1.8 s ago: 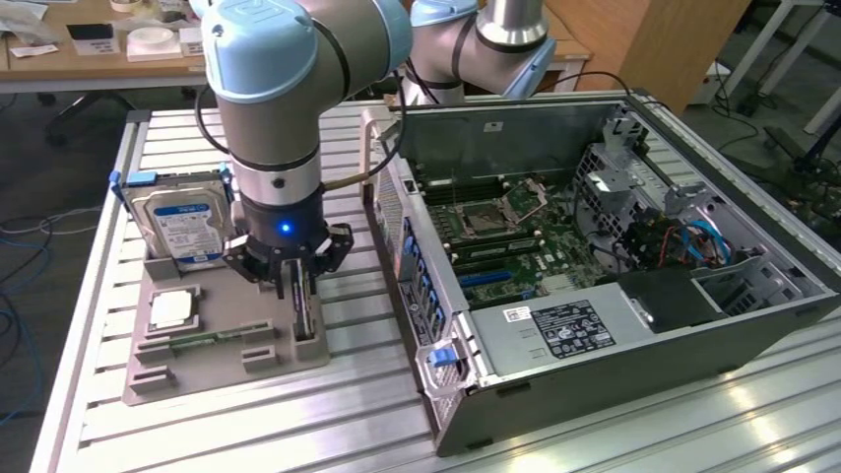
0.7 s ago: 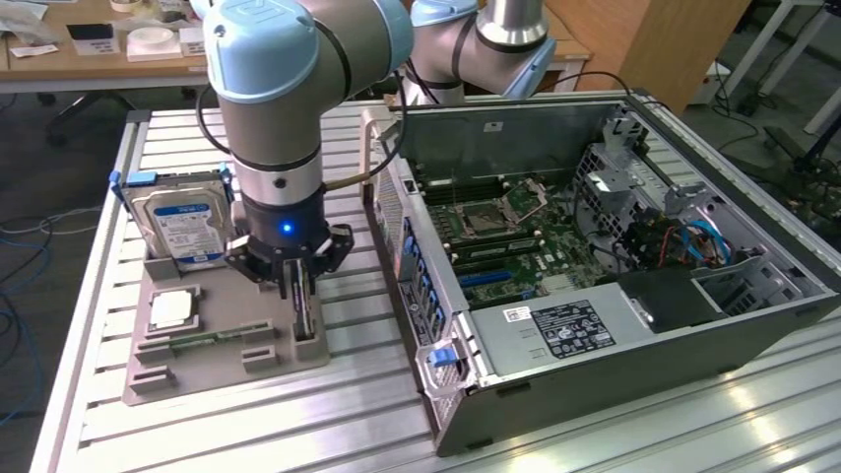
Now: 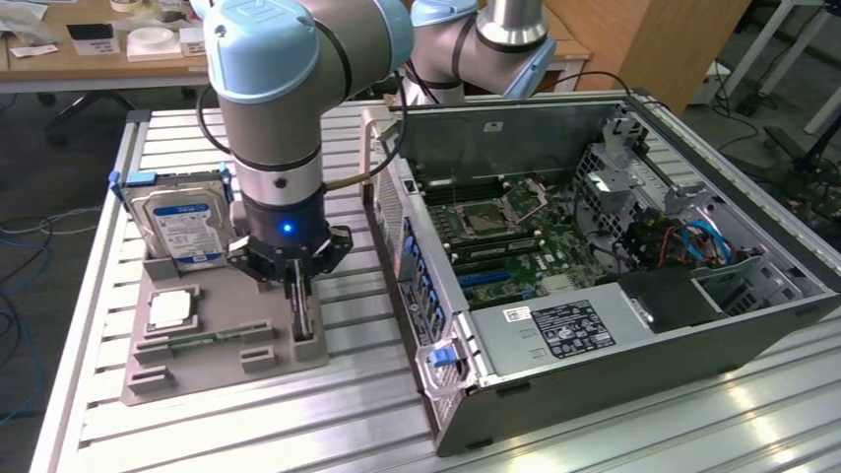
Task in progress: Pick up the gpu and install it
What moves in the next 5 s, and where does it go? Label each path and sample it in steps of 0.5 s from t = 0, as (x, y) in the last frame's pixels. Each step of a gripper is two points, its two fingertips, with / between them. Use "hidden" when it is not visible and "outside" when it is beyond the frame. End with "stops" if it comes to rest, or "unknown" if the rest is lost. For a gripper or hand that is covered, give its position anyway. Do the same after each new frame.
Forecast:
graphics card: (300, 294) (300, 294) (300, 294) (300, 294) (300, 293) (300, 289) (298, 280) (296, 271) (295, 264) (294, 258) (293, 252)
black two-finger gripper: (288, 297)/(307, 294) (289, 297)/(308, 294) (289, 297)/(309, 294) (289, 297)/(309, 294) (289, 295)/(309, 293) (289, 291)/(309, 289) (287, 283)/(308, 281) (285, 275)/(306, 272) (284, 268)/(306, 266) (283, 262)/(305, 260) (282, 256)/(304, 253)

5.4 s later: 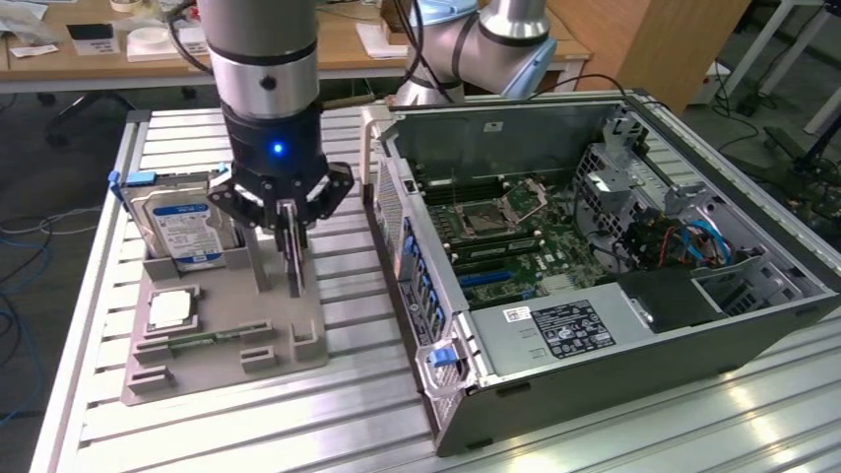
graphics card: (292, 247) (291, 240) (289, 230) (286, 215) (285, 199) (282, 179) (281, 169) (280, 164) (283, 163) (288, 161) (286, 152)
black two-finger gripper: (281, 251)/(304, 248) (280, 246)/(303, 243) (279, 237)/(301, 235) (277, 224)/(299, 221) (274, 211)/(298, 208) (270, 193)/(296, 190) (269, 183)/(295, 181) (269, 177)/(295, 175) (271, 177)/(297, 175) (276, 174)/(301, 172) (275, 167)/(301, 164)

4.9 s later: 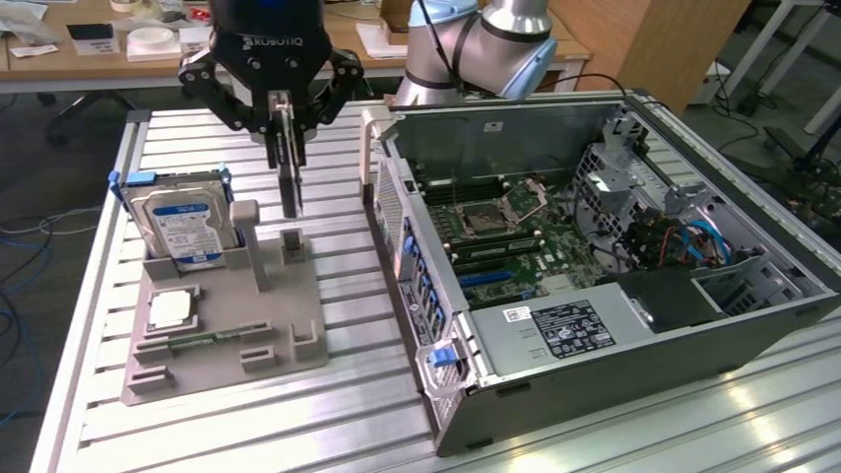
graphics card: (286, 152) (291, 151) (298, 150) (319, 148) (340, 147) (358, 146) (375, 144) (391, 143) (409, 142) (430, 141) (452, 140)
black two-finger gripper: (275, 167)/(301, 164) (279, 166)/(304, 164) (285, 166)/(310, 163) (306, 164)/(331, 162) (326, 163)/(351, 160) (343, 161)/(368, 159) (359, 160)/(384, 157) (375, 159)/(399, 156) (392, 157)/(416, 154) (413, 155)/(436, 152) (433, 153)/(456, 151)

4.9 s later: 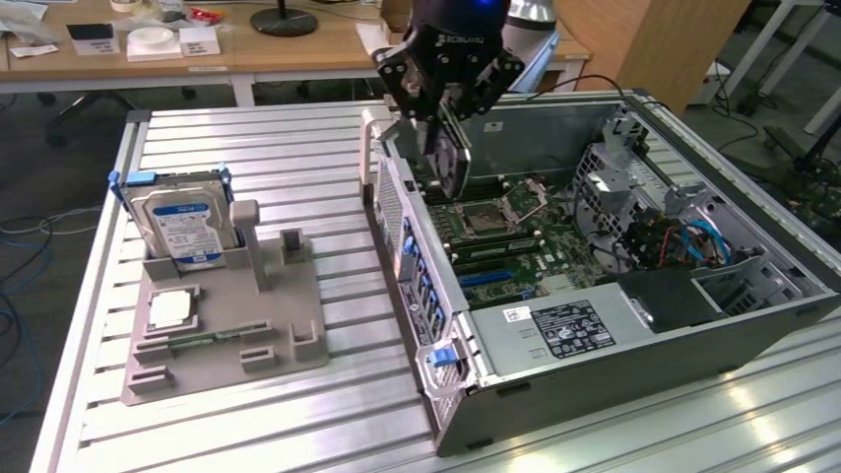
graphics card: (448, 141) (465, 139) (483, 138) (500, 137) (517, 136) (533, 135) (547, 133) (560, 132) (572, 130) stops
black two-finger gripper: (430, 154)/(452, 151) (447, 152)/(469, 150) (465, 151)/(487, 148) (483, 149)/(504, 147) (500, 148)/(521, 145) (515, 146)/(536, 144) (529, 145)/(549, 143) (543, 145)/(562, 141) (556, 143)/(574, 139) stops

